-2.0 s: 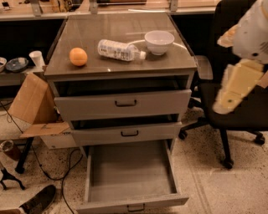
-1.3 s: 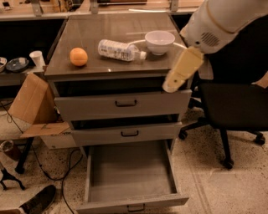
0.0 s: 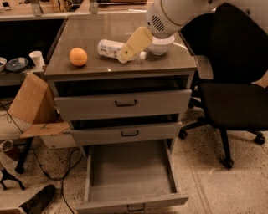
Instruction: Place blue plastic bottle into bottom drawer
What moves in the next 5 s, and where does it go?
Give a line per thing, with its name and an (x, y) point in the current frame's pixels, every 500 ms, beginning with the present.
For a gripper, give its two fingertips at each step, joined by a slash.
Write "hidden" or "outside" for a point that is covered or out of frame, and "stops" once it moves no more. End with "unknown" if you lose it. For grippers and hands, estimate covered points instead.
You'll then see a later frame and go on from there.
clear plastic bottle with label: (121, 51) (121, 51) (121, 51) (121, 51) (121, 51) (121, 51) (121, 51) (121, 51) (117, 50) (114, 50) (118, 46)
robot gripper with yellow fingers: (121, 60)/(149, 18) (113, 62)/(141, 22) (103, 62)/(130, 27) (95, 62)/(121, 29) (93, 58)/(116, 28) (95, 59)/(116, 31) (101, 61)/(120, 34) (104, 64)/(122, 38) (109, 63)/(122, 43) (114, 62)/(122, 47) (119, 58)/(127, 43)

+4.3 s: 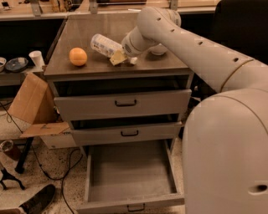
clear plastic bottle with label: (113, 49) (116, 48) (120, 43) (127, 43) (141, 53) (153, 71) (157, 85) (151, 101) (145, 116) (136, 140) (133, 151)
robot gripper with yellow fingers: (113, 62)/(121, 47) (118, 60)/(125, 45) (122, 55)/(130, 41) (130, 55)/(139, 41) (147, 66)/(156, 51) (159, 83)/(167, 65) (164, 96)/(169, 77) (158, 112)/(164, 92) (153, 127)/(159, 107) (147, 149)/(148, 129) (145, 158)/(144, 139)

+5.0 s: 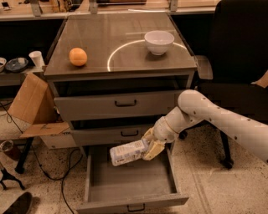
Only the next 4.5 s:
clear plastic bottle with label: (133, 151) (131, 154) (130, 158) (122, 161) (114, 162) (109, 168) (108, 175) (110, 180) (111, 184) (117, 190)
robot gripper with yellow fingers: (145, 158)/(144, 139) (143, 161)/(143, 143) (142, 165)/(142, 146) (132, 169)/(133, 152) (121, 169)/(124, 155) (117, 174)/(119, 161) (116, 181)/(117, 168) (117, 185)/(118, 173) (118, 190)/(120, 177) (120, 191)/(124, 178)

